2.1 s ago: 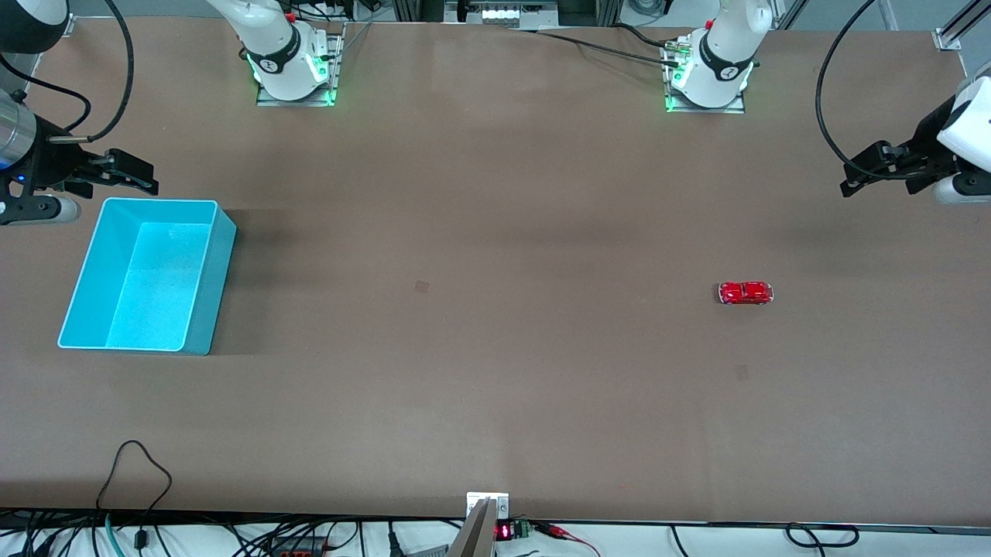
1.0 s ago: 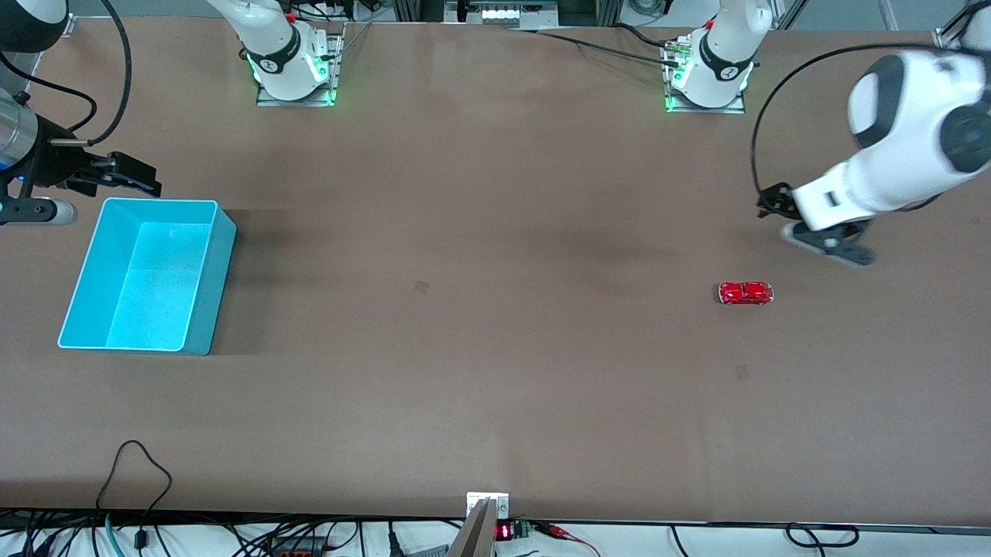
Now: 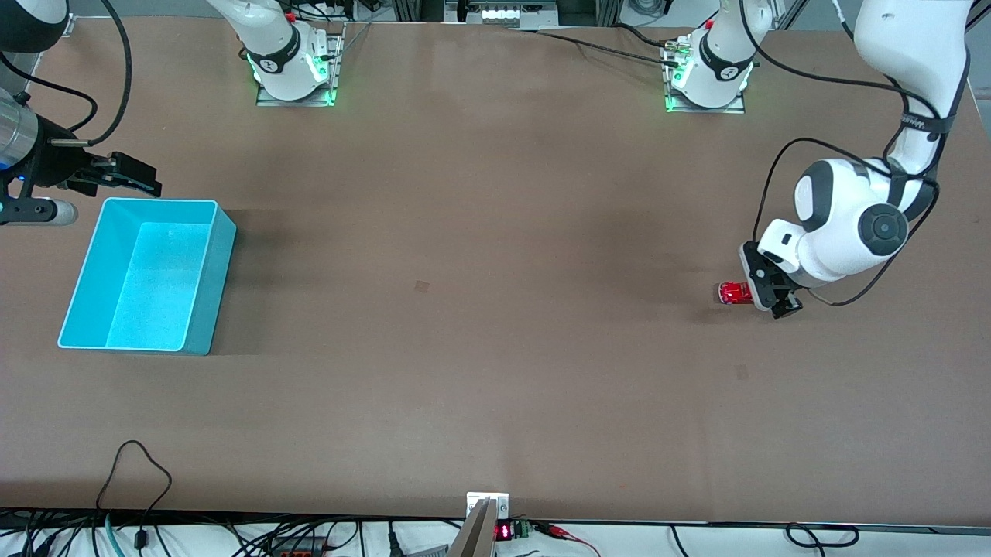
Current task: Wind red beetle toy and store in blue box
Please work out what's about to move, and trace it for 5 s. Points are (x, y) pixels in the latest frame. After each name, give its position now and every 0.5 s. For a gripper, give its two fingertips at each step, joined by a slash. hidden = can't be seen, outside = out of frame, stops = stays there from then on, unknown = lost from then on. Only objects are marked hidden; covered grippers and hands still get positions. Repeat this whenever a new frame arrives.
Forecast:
red beetle toy car: (745, 292) (745, 292) (745, 292) (745, 292) (745, 292) (748, 292) (748, 292) (746, 291) (744, 291) (616, 291) (454, 291)
robot's left gripper: (749, 266)/(763, 306) (749, 274)/(759, 313) (758, 279)/(764, 318) (755, 277)/(760, 314) (751, 279)/(755, 306) (753, 284)/(755, 302) (769, 283)/(772, 301) (810, 282)/(812, 301) (810, 264)/(805, 305) (789, 255)/(778, 300) (748, 255)/(744, 303)
robot's right gripper: (98, 190)/(156, 191) (98, 190)/(156, 191) (98, 190)/(156, 191) (98, 190)/(156, 191) (97, 190)/(155, 191) (96, 190)/(154, 191) (95, 190)/(153, 191) (95, 190)/(153, 191) (94, 191)/(152, 192) (96, 193)/(154, 195) (118, 200)/(173, 199)

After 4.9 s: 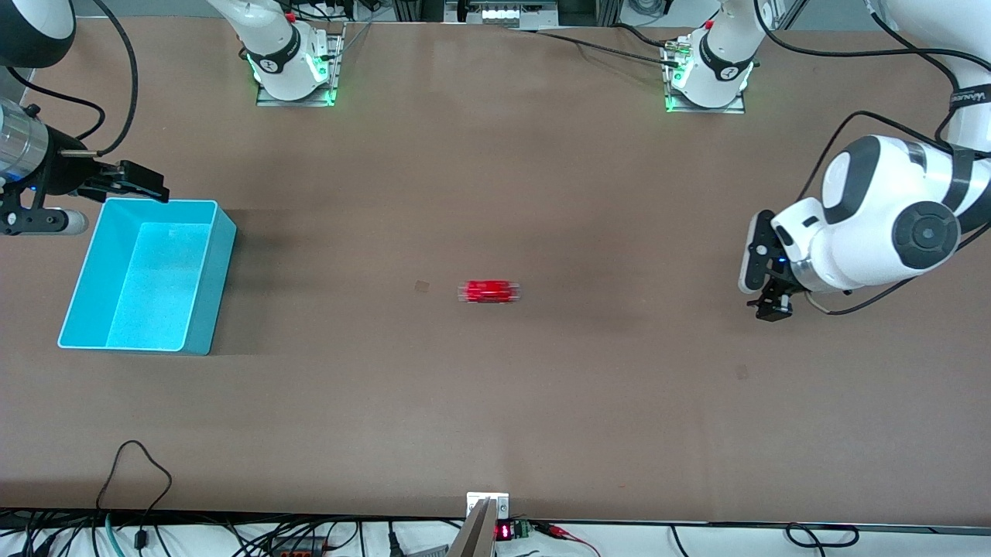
red beetle toy car: (489, 291) (365, 290) (277, 289) (251, 289) (251, 289) (251, 289) (251, 289) (251, 289) (202, 279) (154, 269) (141, 267)
robot's left gripper: (760, 256)/(752, 303) (728, 263)/(741, 311) (742, 280)/(775, 327) (755, 287)/(805, 316) (782, 285)/(842, 288) (844, 258)/(902, 253) (831, 243)/(890, 239) (837, 240)/(895, 236) (835, 231)/(893, 227) stops
robot's right gripper: (108, 196)/(164, 197) (156, 215)/(208, 212) (213, 237)/(257, 222) (246, 255)/(274, 221) (244, 283)/(256, 244) (258, 298)/(269, 262) (244, 302)/(256, 266) (248, 299)/(254, 282) (269, 309)/(283, 294) (171, 268)/(193, 261) (127, 258)/(148, 259)

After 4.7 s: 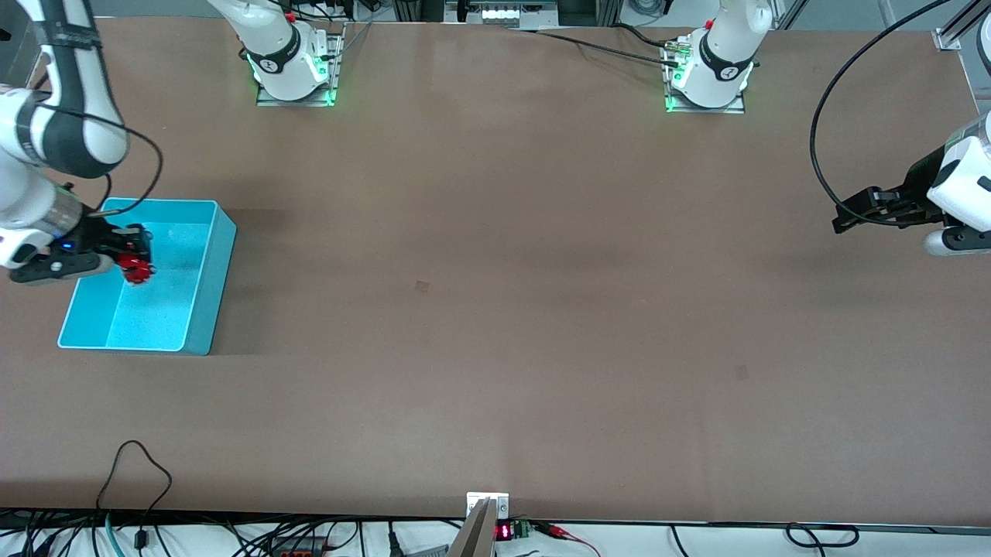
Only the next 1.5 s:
red beetle toy car: (133, 265) (146, 268) (159, 272) (172, 275)
robot's right gripper: (124, 260)/(147, 256) (145, 266)/(165, 268) (130, 274)/(168, 277) (55, 239)/(110, 240)

